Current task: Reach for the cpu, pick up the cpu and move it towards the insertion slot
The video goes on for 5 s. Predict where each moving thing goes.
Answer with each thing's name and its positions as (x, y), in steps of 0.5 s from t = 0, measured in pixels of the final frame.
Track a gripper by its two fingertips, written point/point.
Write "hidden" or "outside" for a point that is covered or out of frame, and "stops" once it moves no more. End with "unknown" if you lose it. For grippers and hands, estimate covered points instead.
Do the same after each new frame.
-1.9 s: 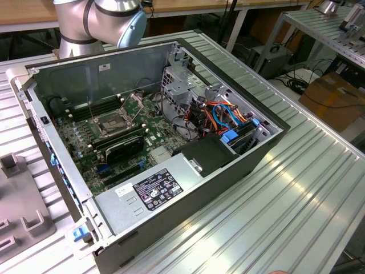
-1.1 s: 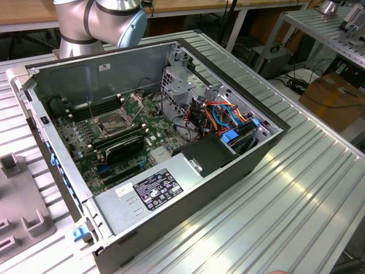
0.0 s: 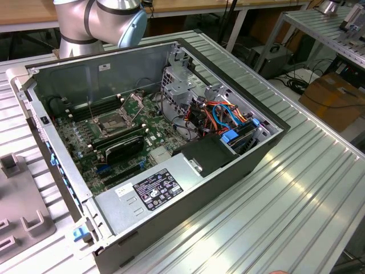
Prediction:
square silver CPU chip: hidden hidden hidden hidden hidden hidden (0, 102) (1, 99) (10, 97) (19, 94) (28, 92)
black Robotiq gripper: outside outside outside outside outside outside (0, 111)/(14, 102) (0, 109)/(21, 100) (0, 106)/(30, 97) (4, 103)/(39, 94) (13, 100)/(47, 92)

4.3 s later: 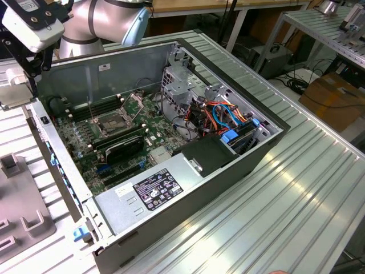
square silver CPU chip: (15, 95) (25, 93) (34, 90) (43, 87) (52, 84) (61, 81) (70, 78) (79, 73) (88, 69) (94, 66) (97, 64)
black Robotiq gripper: (0, 104)/(35, 95) (9, 101)/(44, 93) (19, 98)/(52, 90) (28, 95)/(61, 87) (37, 91)/(70, 84) (46, 89)/(78, 82) (56, 85)/(86, 78) (65, 81)/(94, 74) (74, 77)/(102, 70) (81, 73)/(108, 67) (84, 71)/(110, 65)

